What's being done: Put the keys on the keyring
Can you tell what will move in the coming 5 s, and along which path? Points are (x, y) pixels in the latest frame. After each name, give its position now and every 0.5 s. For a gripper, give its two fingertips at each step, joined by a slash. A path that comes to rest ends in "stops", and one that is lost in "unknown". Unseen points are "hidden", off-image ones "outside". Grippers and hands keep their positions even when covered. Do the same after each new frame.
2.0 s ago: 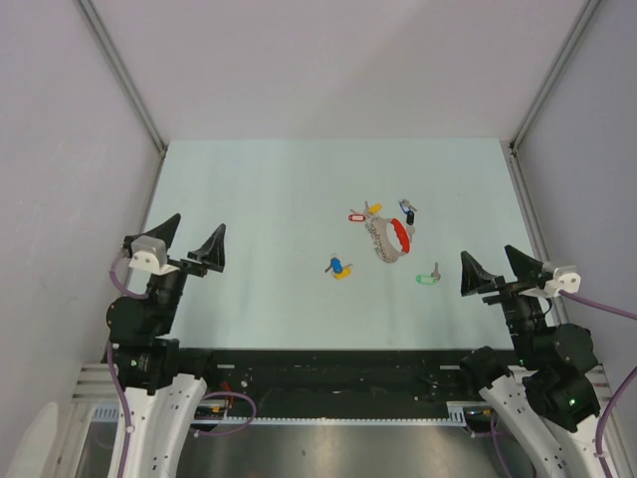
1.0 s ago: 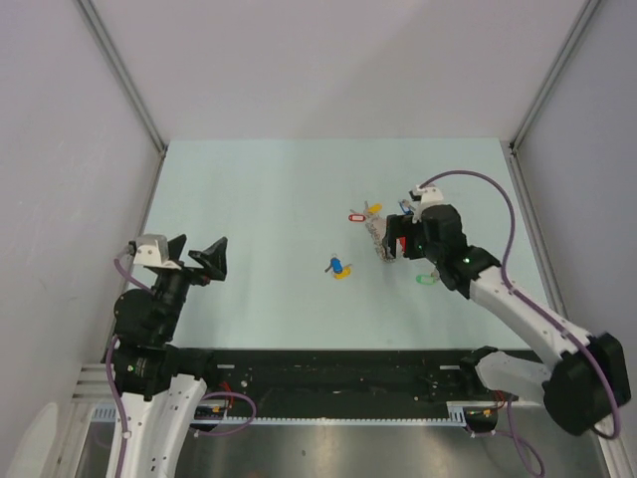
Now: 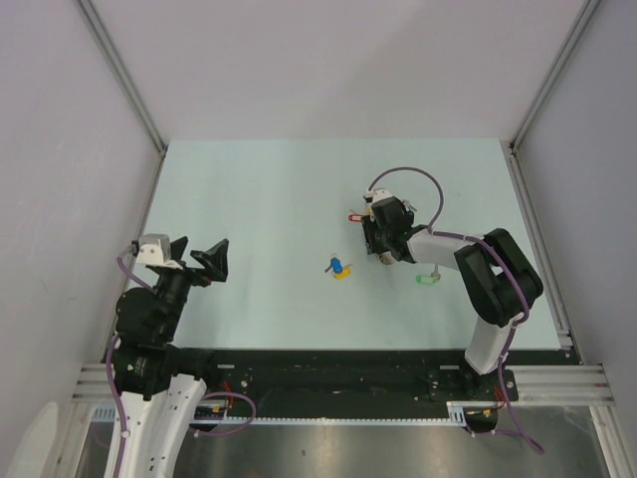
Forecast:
large keyring with red handle: (386, 236) (383, 266) (384, 279) (384, 288) (384, 288) (381, 285) (368, 273) (350, 253) (334, 249) (318, 252) (309, 250)
robot's left gripper: (187, 236)/(225, 238) (188, 237)/(225, 238) (192, 236)/(229, 238) (192, 236)/(229, 238) (193, 236)/(229, 239) (195, 236)/(231, 239) (226, 232)/(258, 243) (263, 220)/(287, 237) (277, 207)/(297, 230) (294, 213)/(303, 227) (302, 225)/(307, 237)
robot's right gripper: (367, 244)/(377, 242) (373, 291)/(382, 288) (363, 279)/(371, 274) (351, 277)/(355, 274) (355, 278)/(357, 275) (358, 272)/(358, 272) (358, 248)/(358, 248) (339, 227)/(339, 227) (318, 220)/(318, 220) (316, 221)/(316, 221) (311, 227)/(311, 227)

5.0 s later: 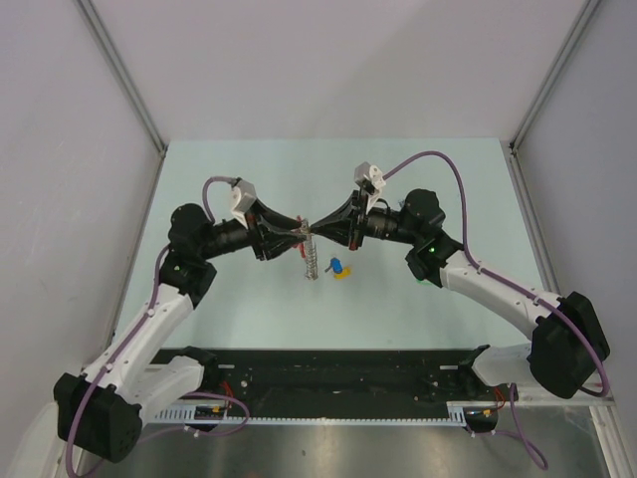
large keyring with red handle: (309, 249) (311, 260) (311, 266) (306, 274) (307, 274) (304, 267) (295, 260) (294, 264) (290, 266) (286, 267) (283, 283)
robot's left gripper: (301, 224)/(306, 236) (304, 233)/(308, 251) (304, 241)/(306, 263) (306, 249)/(306, 254) (307, 252)/(307, 252) (301, 247)/(301, 247) (288, 242)/(288, 242) (287, 248)/(287, 248) (280, 252)/(280, 252) (276, 258)/(276, 258) (277, 264)/(277, 264)
robot's right gripper: (311, 227)/(311, 227) (309, 233)/(309, 233) (308, 241)/(308, 241) (306, 246)/(306, 246) (306, 248)/(306, 248) (306, 246)/(313, 224) (289, 286)/(308, 255) (287, 283)/(304, 261) (296, 273)/(296, 272) (301, 272)/(302, 271) (302, 283)/(304, 279)

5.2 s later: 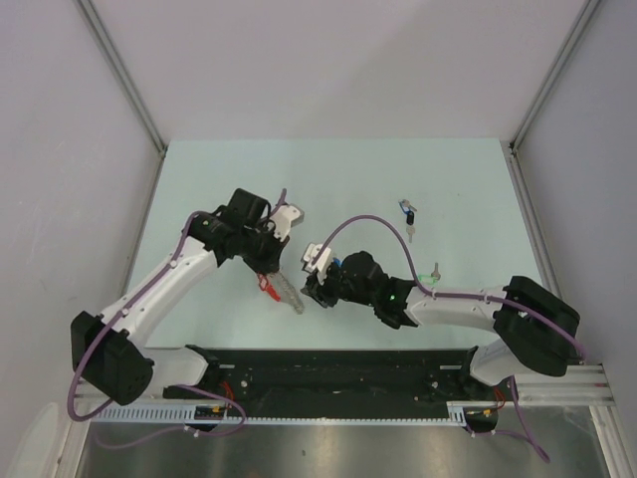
large keyring with red handle: (282, 289) (284, 289) (291, 293) (297, 297) (297, 297) (299, 296) (302, 295) (303, 298) (304, 300) (305, 300) (307, 292)
robot's left gripper: (278, 269)/(278, 269) (284, 272)/(284, 272) (288, 273)/(288, 273) (288, 278)/(288, 278) (292, 277)/(292, 277) (294, 277)/(294, 277) (295, 277)/(295, 277) (297, 280)/(297, 280) (298, 281)/(298, 281) (288, 261)/(298, 276) (295, 271)/(301, 279)
robot's right gripper: (302, 289)/(307, 279) (303, 273)/(306, 264) (300, 278)/(301, 270) (297, 278)/(297, 270) (297, 288)/(297, 282) (299, 288)/(298, 282) (302, 283)/(301, 275) (299, 280)/(299, 274) (299, 279)/(299, 279) (300, 277)/(300, 277) (302, 268)/(302, 268)

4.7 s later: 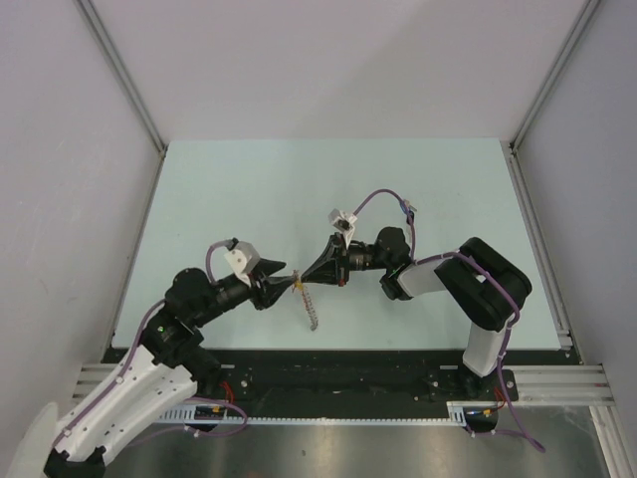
large keyring with red handle: (306, 300) (308, 288) (308, 286) (309, 283) (309, 284) (307, 285) (306, 285) (307, 286) (308, 287) (310, 288) (308, 282)
robot's left gripper: (287, 264)/(297, 277) (296, 270)/(301, 276) (294, 270)/(297, 275) (298, 270)/(300, 276) (298, 270)/(301, 274) (299, 266)/(303, 271) (300, 263)/(303, 269) (298, 261)/(302, 266) (302, 264)/(305, 267) stops
robot's right gripper: (300, 277)/(300, 277) (304, 264)/(304, 264) stops

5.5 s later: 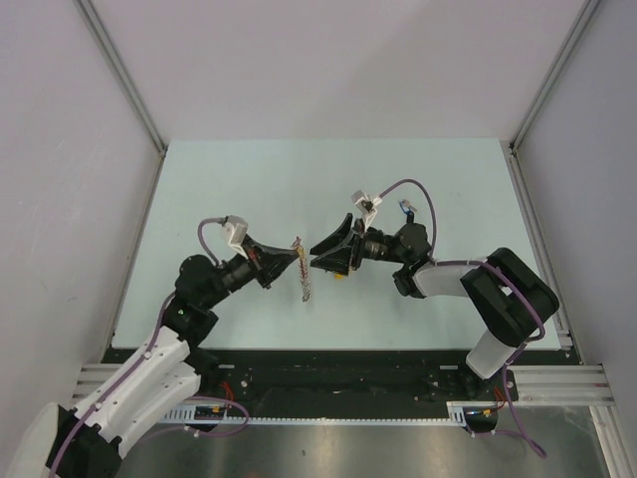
large keyring with red handle: (303, 269) (298, 272) (294, 279) (292, 274) (288, 272) (286, 269) (284, 270) (284, 271) (291, 275) (300, 281) (310, 288)
robot's left gripper: (297, 252)/(297, 252) (288, 258)/(288, 258) (286, 262)/(286, 262) (286, 261)/(286, 261) (279, 259)/(279, 259) (274, 254)/(274, 254) (274, 254)/(274, 254) (274, 254)/(274, 254) (279, 257)/(279, 257) (293, 264)/(293, 264) (306, 269)/(306, 269)
robot's right gripper: (310, 261)/(310, 250) (320, 247)/(332, 231) (345, 248)/(369, 234) (344, 262)/(362, 253) (332, 283)/(341, 276) (327, 277)/(333, 272) (331, 273)/(333, 270) (333, 271)/(333, 271) (339, 262)/(339, 262) stops

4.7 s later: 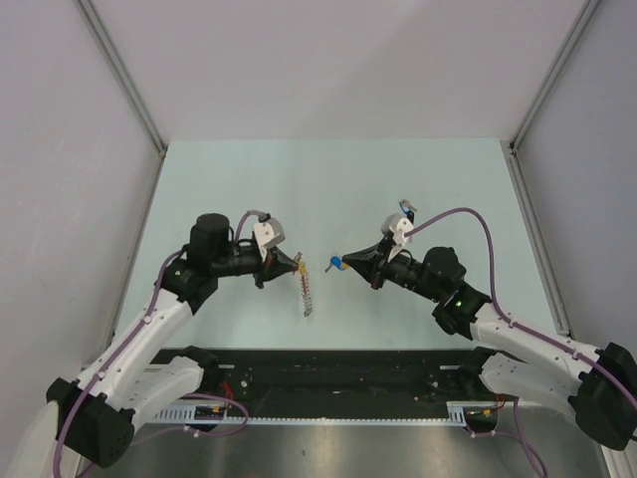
large keyring with red handle: (304, 284) (314, 291) (319, 296) (320, 305) stops
key with yellow tag: (343, 265) (336, 278) (333, 291) (331, 293) stops
robot's left gripper: (298, 266)/(298, 266) (311, 275)/(311, 275) (315, 281)/(315, 281) (319, 288)/(319, 288) stops
robot's right gripper: (343, 257)/(343, 257) (337, 269)/(337, 269) (332, 284)/(332, 284) (331, 286)/(331, 286) stops

